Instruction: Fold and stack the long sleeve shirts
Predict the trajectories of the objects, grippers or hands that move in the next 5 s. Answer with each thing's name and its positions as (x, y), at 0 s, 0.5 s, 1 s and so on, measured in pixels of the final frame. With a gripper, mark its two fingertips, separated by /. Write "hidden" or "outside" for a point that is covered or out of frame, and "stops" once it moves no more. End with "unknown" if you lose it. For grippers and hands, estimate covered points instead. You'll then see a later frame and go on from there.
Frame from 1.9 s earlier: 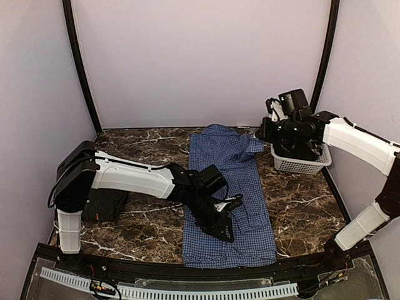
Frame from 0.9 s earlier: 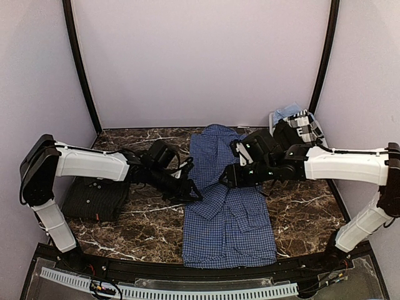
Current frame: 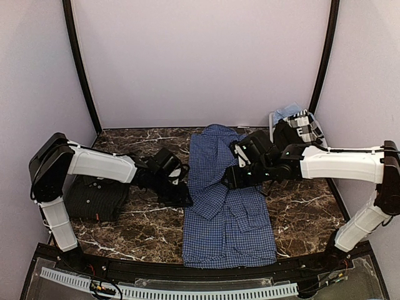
robot's left gripper: (184, 205)/(192, 204) (188, 204)/(190, 204) (205, 196)/(206, 196) (229, 221)/(235, 223) (217, 212)/(225, 212) (219, 213)/(229, 212) (229, 210)/(235, 208) (231, 209)/(231, 209) (205, 210)/(206, 210) (194, 214)/(194, 214) (192, 213)/(193, 213)
robot's right gripper: (222, 182)/(235, 180) (222, 181)/(235, 180) (227, 178)/(241, 177) (248, 174)/(262, 174) (249, 187)/(263, 186) (248, 190)/(262, 189) (249, 189)/(263, 187) (250, 194)/(263, 193) (246, 201)/(259, 198) (243, 200)/(256, 198) (230, 176)/(243, 176)

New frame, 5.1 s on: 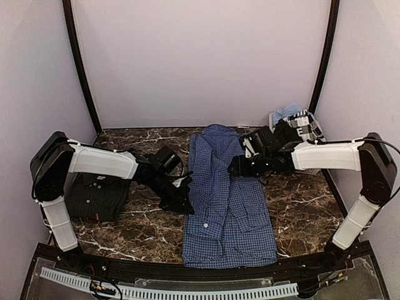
robot's left gripper: (193, 214)/(193, 213) (191, 215)/(192, 214) (187, 210)/(192, 209) (191, 155)/(198, 153) (193, 151)/(203, 148) (198, 149)/(205, 146) (200, 147)/(205, 145) (193, 151)/(195, 149) (185, 149)/(190, 147) (178, 145)/(182, 143) (182, 192)/(189, 188)
robot's right gripper: (228, 171)/(240, 171) (225, 169)/(235, 170) (223, 165)/(232, 168) (227, 167)/(229, 167) (231, 173)/(231, 173) (232, 174)/(232, 174) (236, 177)/(236, 177) (236, 175)/(240, 176) (220, 148)/(226, 149) (200, 158)/(205, 158) (198, 158)/(203, 160)

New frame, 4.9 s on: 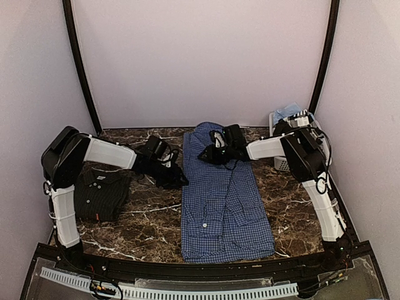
blue checkered long sleeve shirt: (223, 196) (223, 196) (210, 210) (203, 214) (202, 214) (204, 211) (206, 207) (206, 202) (206, 196) stops
robot's left gripper: (181, 186)/(188, 183) (186, 205)/(189, 204) (173, 221)/(174, 220) (164, 228)/(165, 228) (164, 228)/(164, 228) (166, 223)/(166, 223) (170, 217)/(171, 217) (171, 205)/(172, 204) (158, 195)/(165, 193) (170, 203)/(175, 201) (167, 209)/(172, 207)
robot's right gripper: (198, 158)/(203, 160) (199, 159)/(203, 161) (191, 159)/(195, 162) (171, 157)/(175, 159) (176, 154)/(180, 157) (182, 139)/(187, 143) (192, 166)/(197, 169) (192, 163)/(197, 166) (199, 152)/(206, 155) (220, 189)/(227, 191) (235, 224)/(242, 224)

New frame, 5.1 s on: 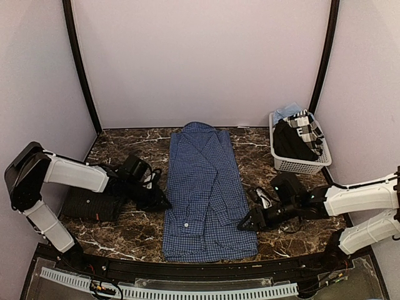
robot's left gripper: (166, 208)/(171, 206) (163, 237)/(168, 234) (158, 249)/(164, 247) (157, 246)/(166, 242) (165, 242)/(172, 239) (167, 234)/(173, 230) (171, 231)/(175, 228) (173, 229)/(174, 229) (167, 230)/(167, 230) stops
robot's right gripper: (238, 229)/(245, 229) (246, 243)/(253, 244) (250, 236)/(260, 237) (250, 235)/(259, 238) (249, 233)/(256, 237) (243, 224)/(250, 228) (241, 221)/(248, 226) (241, 222)/(248, 226) (244, 226)/(251, 230) (243, 224)/(251, 229) (240, 222)/(247, 226)

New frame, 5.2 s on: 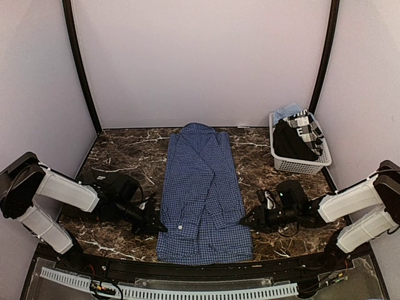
blue checkered long sleeve shirt: (202, 197) (202, 197) (202, 197) (202, 197) (202, 197) (202, 197) (202, 197) (202, 198) (201, 199) (201, 199) (200, 189)
robot's left gripper: (166, 231)/(166, 231) (166, 232)/(166, 231) (166, 232)/(166, 232) (165, 232)/(166, 232) (165, 232)/(166, 231) (165, 231)/(166, 231) (165, 232)/(165, 231) (165, 229)/(165, 229) (165, 225)/(165, 225) (165, 225)/(165, 225) (169, 201)/(170, 200)
robot's right gripper: (241, 222)/(247, 226) (241, 220)/(248, 224) (241, 220)/(247, 224) (241, 221)/(247, 224) (241, 221)/(247, 224) (241, 220)/(247, 224) (241, 222)/(243, 223) (241, 221)/(241, 221) (241, 217)/(241, 217) (241, 220)/(241, 220) (233, 193)/(234, 193)

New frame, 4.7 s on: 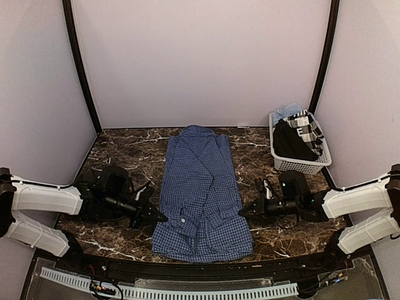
blue checkered long sleeve shirt: (201, 197) (200, 182) (199, 167) (199, 172) (199, 182) stops
robot's left gripper: (166, 220)/(166, 220) (171, 186)/(171, 185) (177, 174)/(177, 174) (174, 183)/(174, 183) (168, 196)/(168, 196) (165, 203)/(169, 198) (159, 203)/(170, 191) (151, 201)/(164, 190) (149, 210)/(164, 201) (152, 224)/(169, 218) (160, 221)/(171, 216)
robot's right gripper: (240, 213)/(240, 213) (231, 181)/(231, 181) (226, 167)/(226, 167) (228, 179)/(228, 179) (232, 196)/(232, 196) (229, 192)/(236, 197) (228, 184)/(245, 190) (230, 190)/(249, 192) (228, 202)/(249, 201) (227, 214)/(247, 211) (227, 217)/(245, 213)

